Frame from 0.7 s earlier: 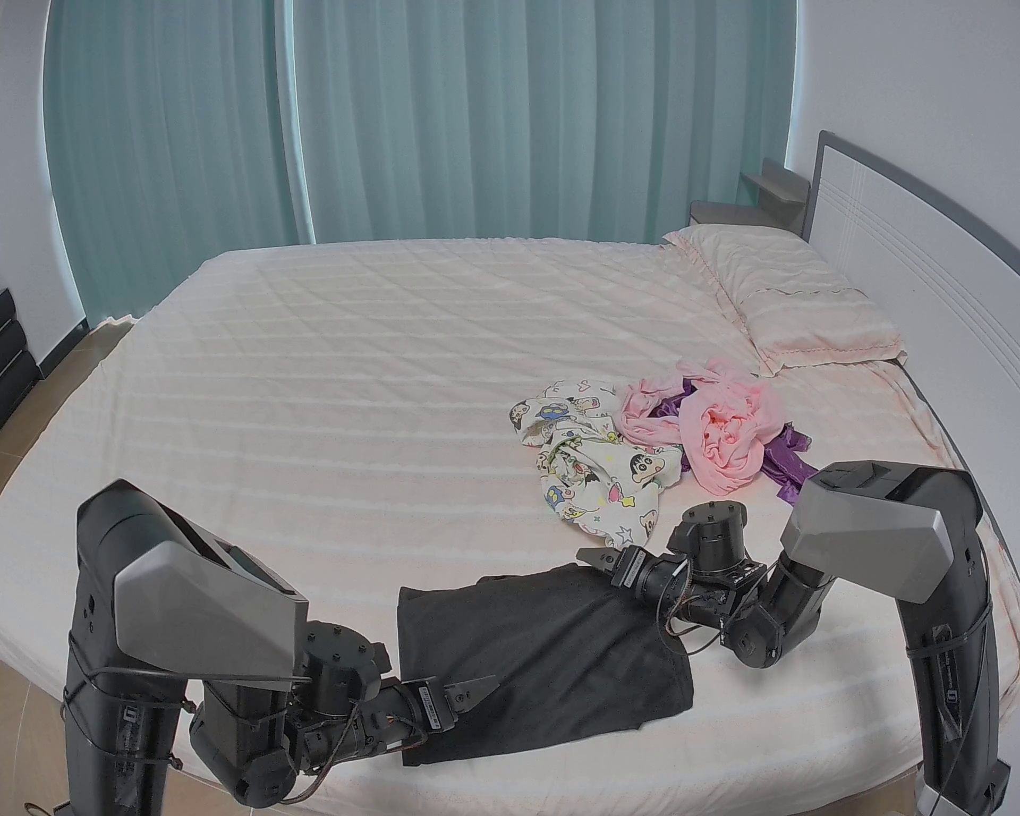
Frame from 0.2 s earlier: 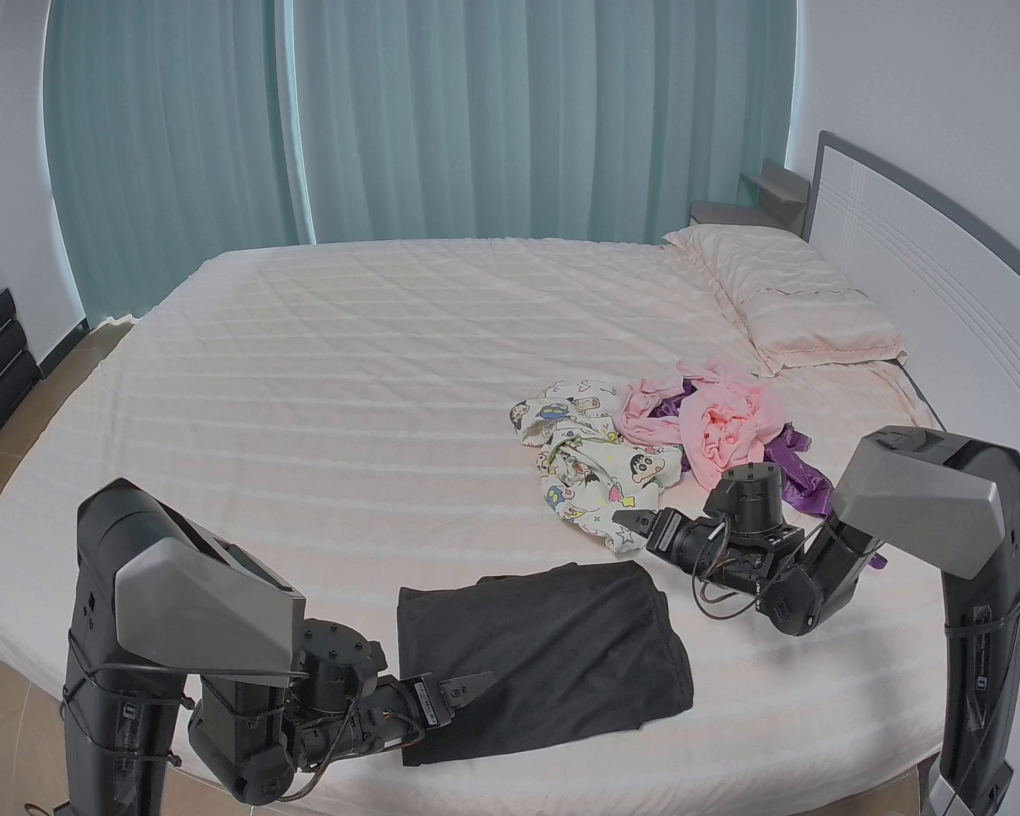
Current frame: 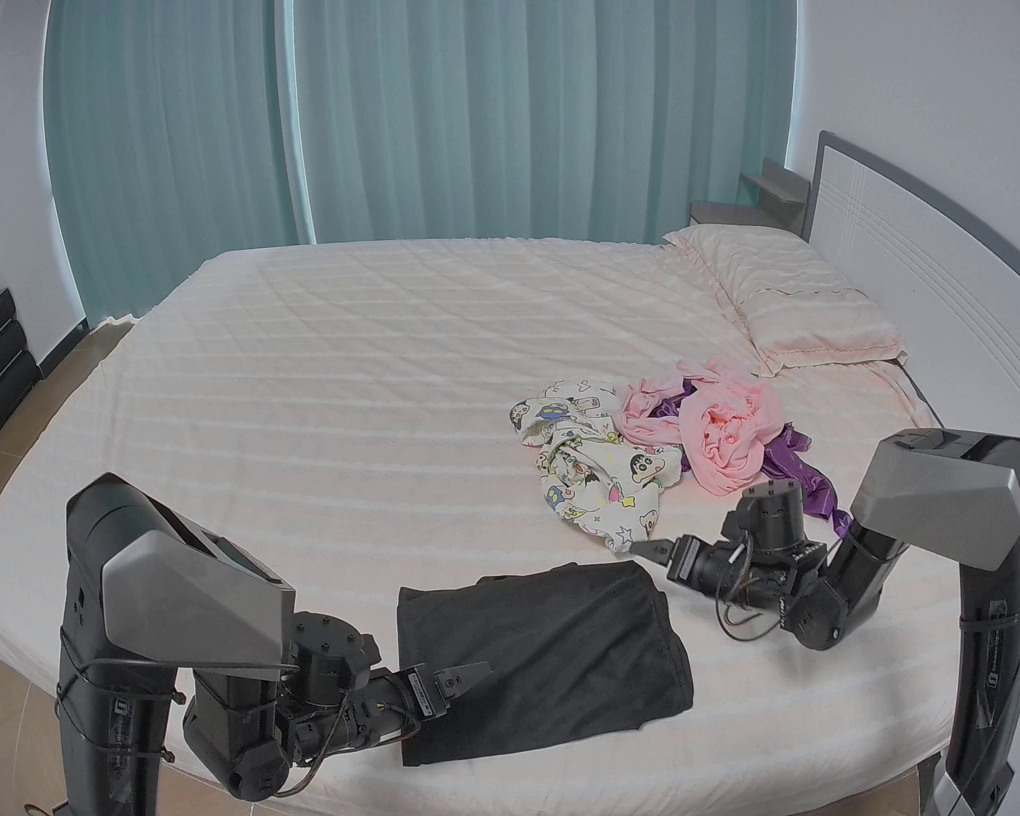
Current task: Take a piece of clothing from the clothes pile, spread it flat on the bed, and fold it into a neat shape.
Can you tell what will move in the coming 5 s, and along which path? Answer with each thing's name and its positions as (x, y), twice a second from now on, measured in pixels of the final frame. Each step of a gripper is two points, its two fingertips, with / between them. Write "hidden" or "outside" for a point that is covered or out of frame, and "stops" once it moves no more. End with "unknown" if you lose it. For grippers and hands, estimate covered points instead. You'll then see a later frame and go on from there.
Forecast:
robot's left gripper: (425, 687)/(485, 667) (417, 668)/(467, 636) (414, 661)/(462, 627) (414, 661)/(462, 628) (407, 645)/(455, 609) (319, 541)/(369, 507) (212, 567)/(266, 545) (121, 624)/(182, 629) (32, 660)/(100, 684) (4, 663)/(72, 681) (55, 681)/(129, 726)
robot's right gripper: (634, 543)/(685, 569) (666, 642)/(713, 646) (675, 693)/(677, 693) (697, 702)/(699, 702) (681, 673)/(729, 667) (777, 528)/(820, 536) (885, 542)/(923, 549) (921, 662)/(959, 640) (953, 687)/(1010, 649) (965, 684)/outside (948, 702)/(1003, 657)

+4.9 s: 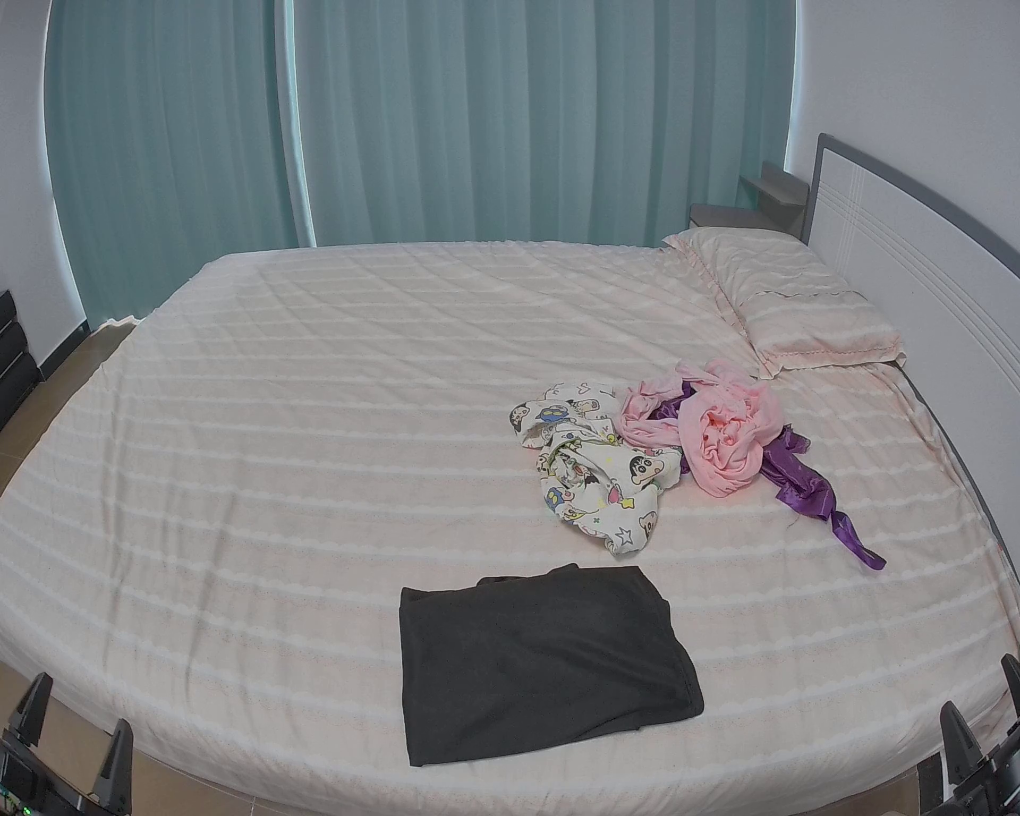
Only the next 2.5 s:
robot's right gripper: (950, 700)/(1005, 656) (964, 685)/(1017, 652) (960, 688)/(1016, 651) (967, 678)/outside (956, 689)/(1011, 651) unknown

